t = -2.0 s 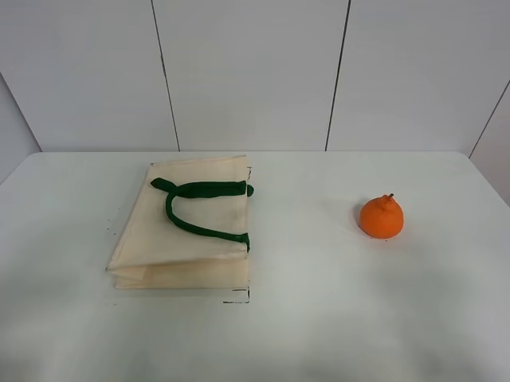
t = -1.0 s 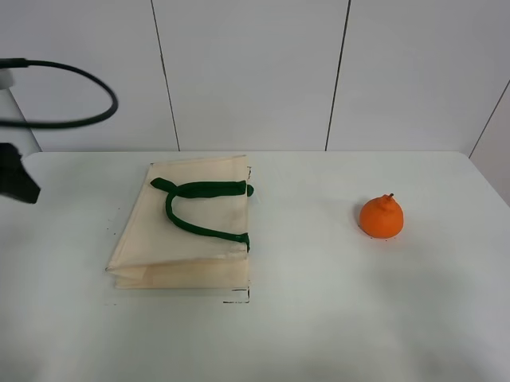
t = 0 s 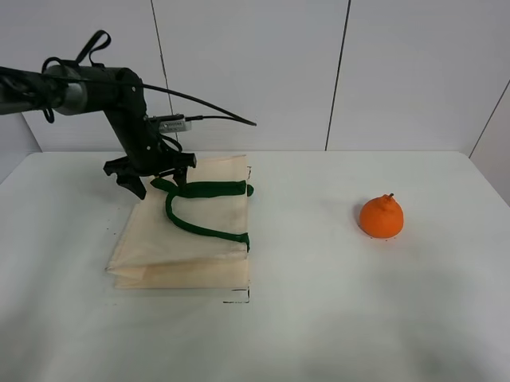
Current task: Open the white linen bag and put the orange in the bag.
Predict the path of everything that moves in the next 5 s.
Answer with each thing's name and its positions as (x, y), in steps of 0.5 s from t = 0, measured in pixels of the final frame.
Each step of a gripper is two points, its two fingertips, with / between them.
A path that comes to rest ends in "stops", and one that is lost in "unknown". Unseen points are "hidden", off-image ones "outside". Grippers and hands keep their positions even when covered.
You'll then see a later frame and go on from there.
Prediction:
white linen bag with green handles: (190, 224) (190, 224) (190, 224) (188, 222) (182, 208) (184, 207) stops
orange: (381, 217) (381, 217) (381, 217) (381, 217) (381, 217) (381, 217) (381, 217) (381, 217) (381, 217) (364, 170) (284, 118)
left gripper: (143, 199)/(182, 191) (151, 221)/(189, 217) (170, 220)/(175, 219) (157, 152)/(164, 151) (141, 80)/(150, 79) (139, 76)/(148, 75) (139, 76)/(148, 75) (139, 76)/(148, 75) (139, 76)/(148, 75) (137, 71)/(147, 70) (136, 66)/(145, 65)
right gripper: outside outside outside outside outside outside (382, 187)/(432, 183) (362, 202)/(408, 198) (361, 218)/(398, 211) (351, 168)/(379, 163) (271, 116)/(299, 110)

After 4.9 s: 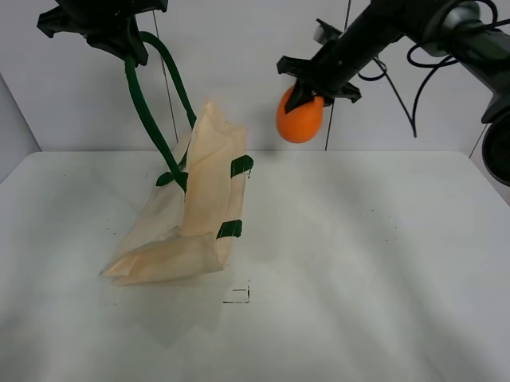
orange: (300, 115) (226, 140) (207, 181) (190, 220) (176, 225) stops
right gripper: (286, 112)/(314, 107) (212, 139)/(240, 132) (194, 180)/(222, 173) (187, 181)/(231, 178) (245, 159)/(289, 150) (324, 142)/(369, 138) (355, 138)/(400, 139) (384, 169)/(437, 168) (431, 266)/(499, 261) (485, 380)/(508, 380) outside

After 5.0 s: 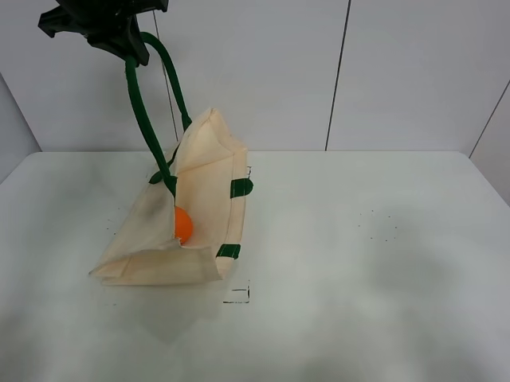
white linen bag with green handles: (183, 211) (184, 211) (185, 220) (186, 229) stops
left gripper: (136, 66)/(146, 65) (137, 70)/(146, 69) (154, 112)/(162, 111) (163, 155)/(185, 153) (140, 161)/(177, 160) (87, 165)/(126, 160) (48, 203)/(93, 198) outside outside outside outside

